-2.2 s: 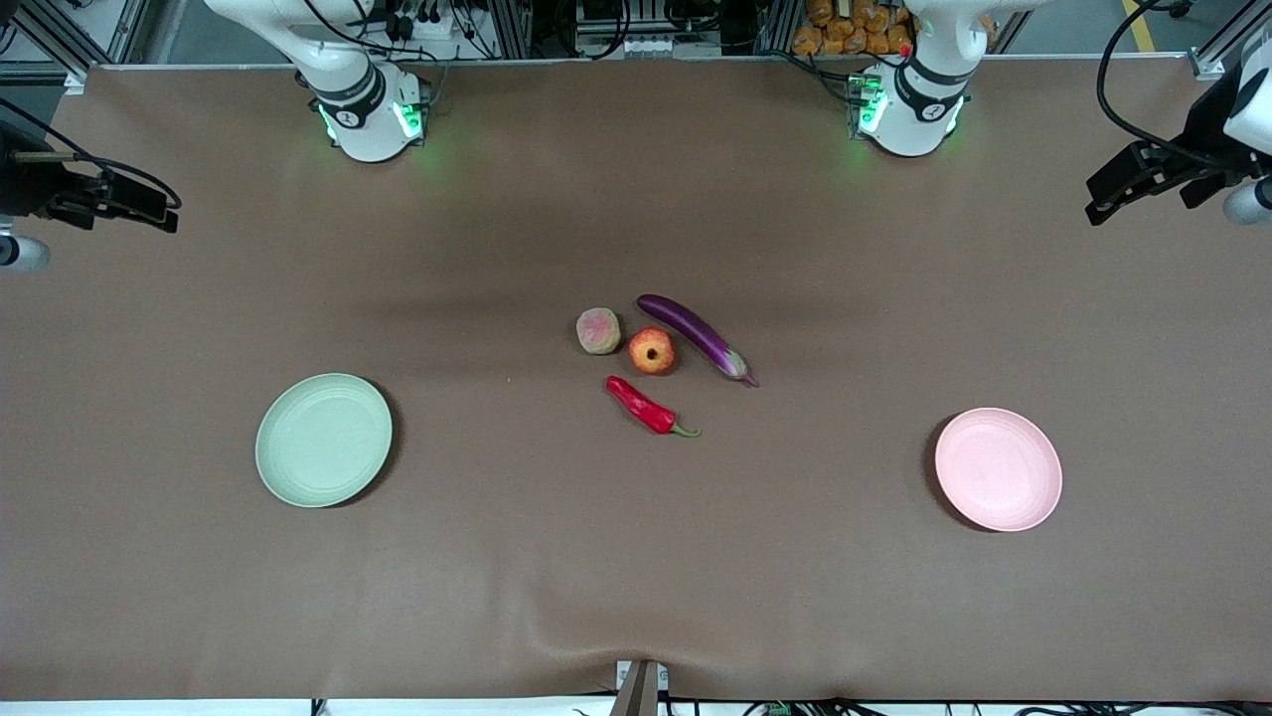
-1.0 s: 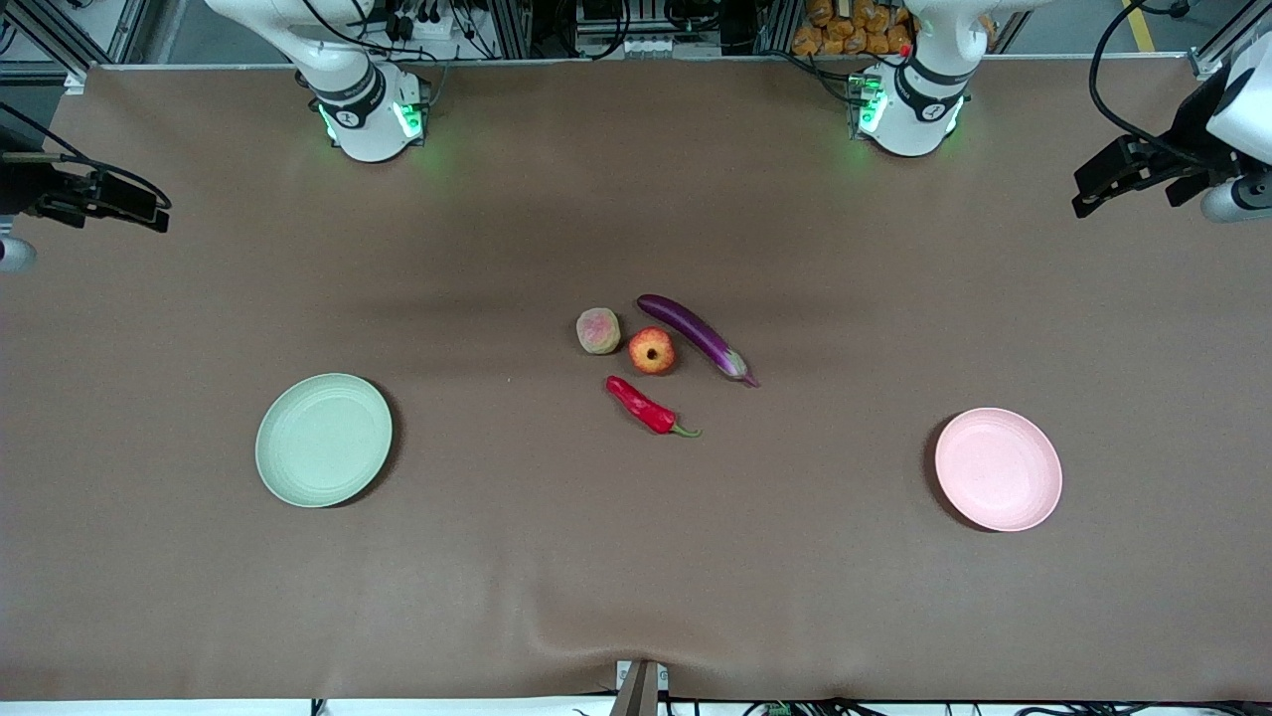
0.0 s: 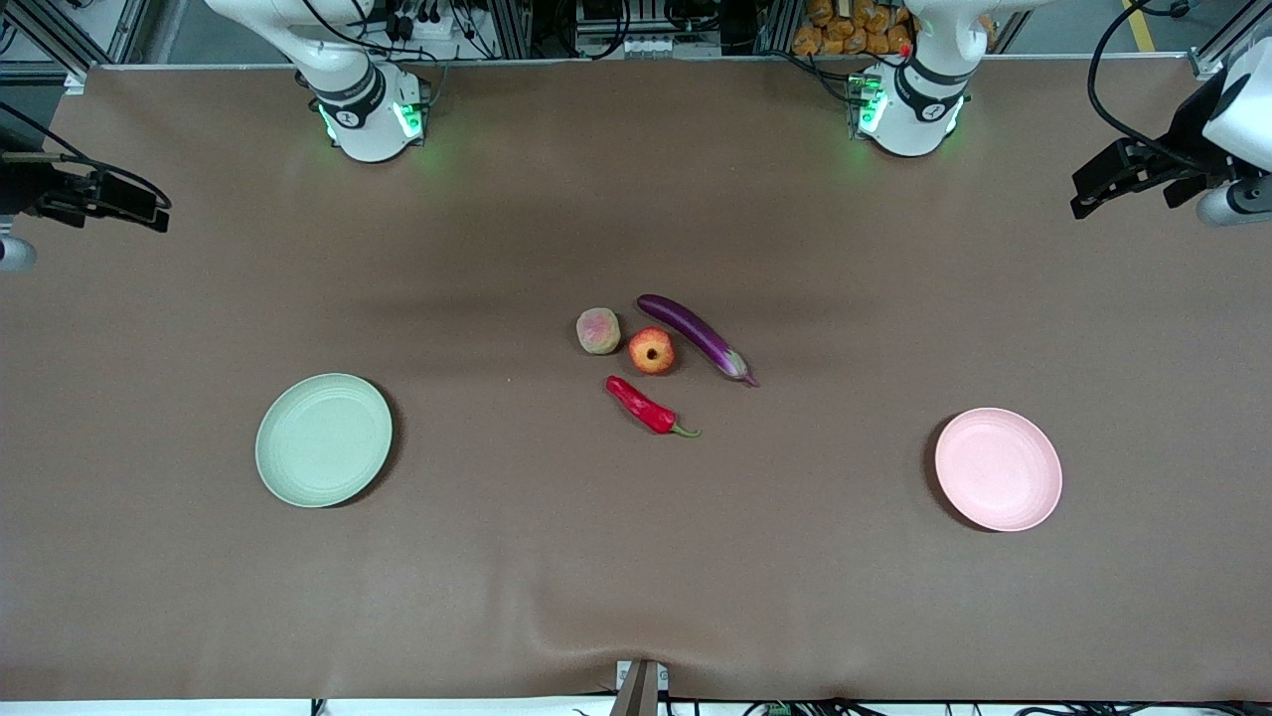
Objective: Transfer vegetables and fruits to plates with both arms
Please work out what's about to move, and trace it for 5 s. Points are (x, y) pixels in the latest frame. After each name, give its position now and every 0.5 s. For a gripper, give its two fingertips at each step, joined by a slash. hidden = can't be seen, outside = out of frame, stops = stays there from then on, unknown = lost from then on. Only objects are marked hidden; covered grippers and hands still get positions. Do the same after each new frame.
purple eggplant: (698, 336) (698, 336) (698, 336) (698, 336) (698, 336) (698, 336) (712, 339) (781, 347) (888, 373) (987, 415) (997, 453)
robot's left gripper: (1076, 214)/(1161, 203) (1073, 215)/(1156, 204) (982, 283)/(1055, 269) (774, 348)/(825, 320) (707, 364)/(745, 329) (701, 368)/(730, 342) (713, 369)/(727, 357) (805, 387)/(823, 375) (925, 411)/(945, 402) (997, 452)/(1017, 447) (1007, 489)/(1025, 484)
robot's right gripper: (88, 220)/(164, 224) (88, 220)/(164, 224) (92, 220)/(166, 225) (102, 225)/(176, 229) (182, 278)/(248, 275) (245, 346)/(304, 344) (297, 379)/(352, 376) (350, 400)/(401, 396) (419, 405)/(468, 403) (477, 404)/(524, 406) (589, 364)/(639, 370)

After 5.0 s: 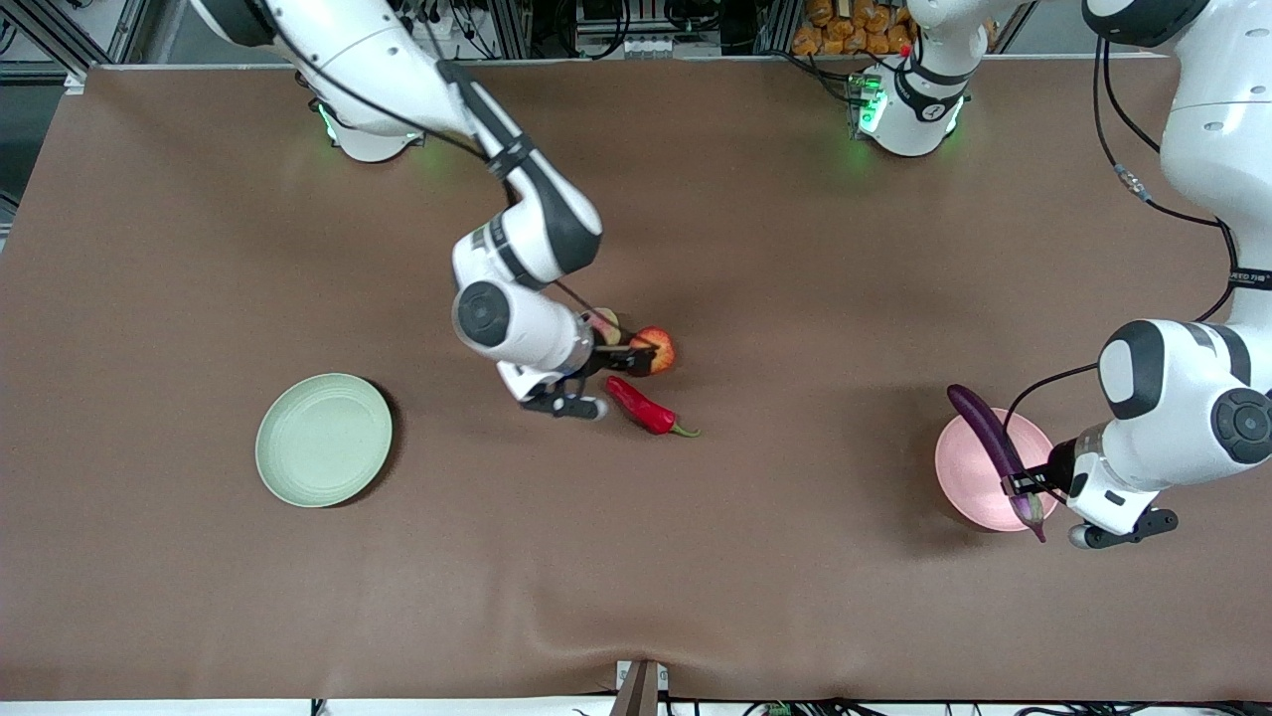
red pomegranate: (652, 352) (655, 352) (658, 352) (668, 356) (670, 367) (628, 398) (509, 422) (378, 431) (301, 432) stops
robot's left gripper: (1008, 490)/(1026, 485) (1025, 495)/(1043, 490) (1026, 497)/(1044, 492) (1019, 500)/(1036, 495) (1015, 500)/(1035, 494) (1006, 506)/(1054, 491) (973, 510)/(1021, 491) (789, 476)/(830, 441) (661, 435)/(695, 395) (625, 428)/(653, 389) (629, 427)/(648, 401)
robot's right gripper: (594, 361)/(644, 366) (611, 357)/(663, 353) (623, 359)/(674, 354) (638, 352)/(688, 349) (649, 354)/(688, 351) (615, 381)/(656, 383) (504, 406)/(547, 410) (330, 408)/(372, 405) (271, 422)/(308, 406) (266, 435)/(307, 408) (317, 429)/(359, 408)

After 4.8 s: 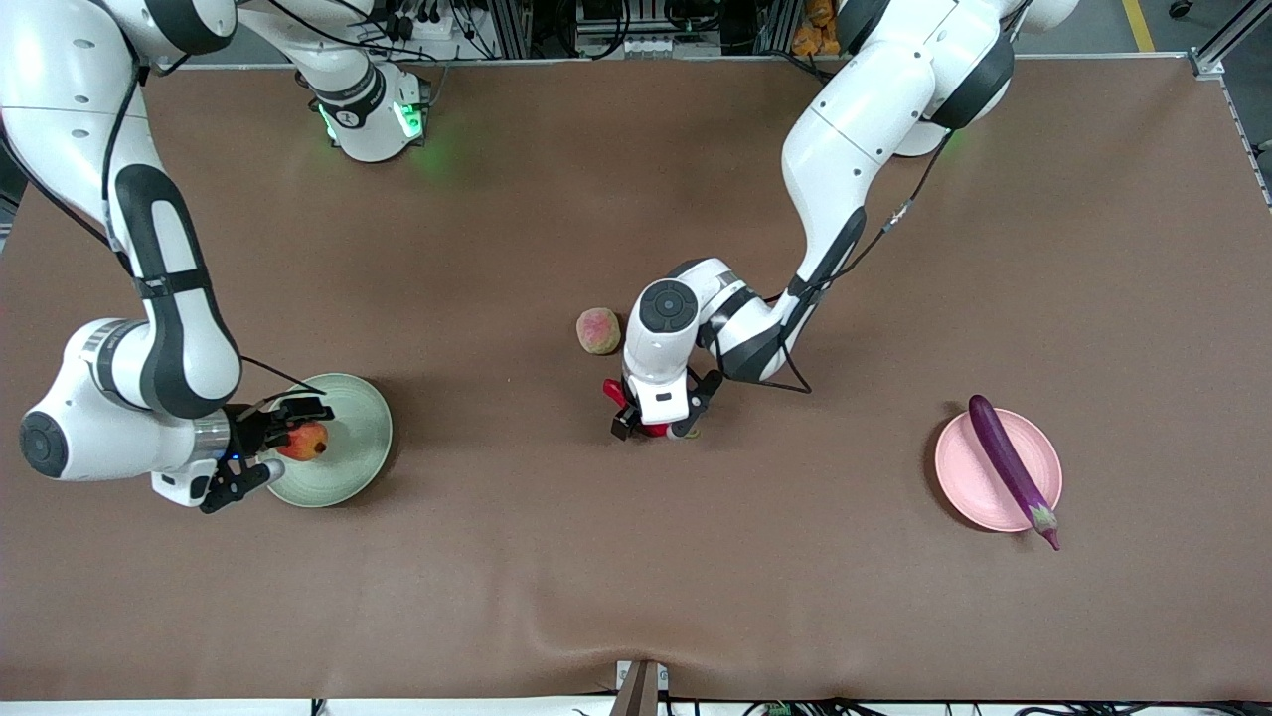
red pomegranate: (302, 440) hidden (276, 447) stops
red chili pepper: (642, 414) (655, 425) (768, 455) (947, 477) (1028, 482) (1059, 477) (1063, 468) (1035, 477) stops
pale pink peach: (598, 330) (598, 330) (598, 330) (598, 330) (596, 331) (592, 335) (561, 354) (420, 406) (346, 430) (358, 432) (358, 432)
robot's left gripper: (626, 431)/(652, 394) (640, 435)/(651, 422) (764, 470)/(777, 455) (941, 496)/(957, 485) (1012, 498)/(1028, 488) (1055, 494)/(1073, 488) (1050, 479)/(1065, 472) (1020, 489)/(1047, 475) (989, 492)/(1036, 472) (1020, 411)/(1084, 395) (1076, 308)/(1155, 289)
robot's right gripper: (289, 438)/(329, 413) (382, 412)/(427, 400) (485, 370)/(535, 370) (568, 336)/(617, 344) (573, 324)/(621, 333) (572, 326)/(615, 333) (538, 349)/(574, 358) (387, 412)/(424, 409) (319, 440)/(355, 426) (260, 461)/(315, 440) (165, 343)/(233, 332)

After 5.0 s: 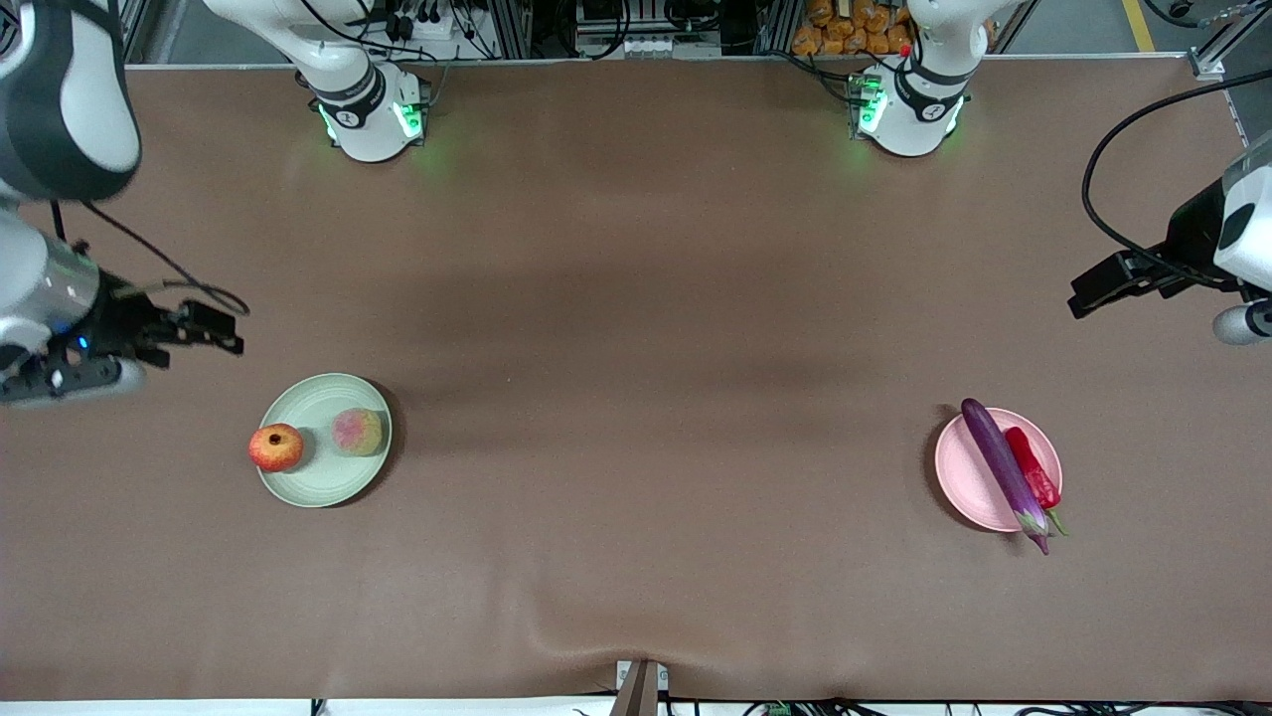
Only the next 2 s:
robot's left gripper: (1075, 311)/(1154, 292) (1064, 255)/(1147, 234) (1080, 237)/(1163, 219) stops
robot's right gripper: (169, 357)/(237, 345) (81, 247)/(154, 251) (50, 220)/(128, 226) (34, 215)/(115, 223) (27, 214)/(109, 221)

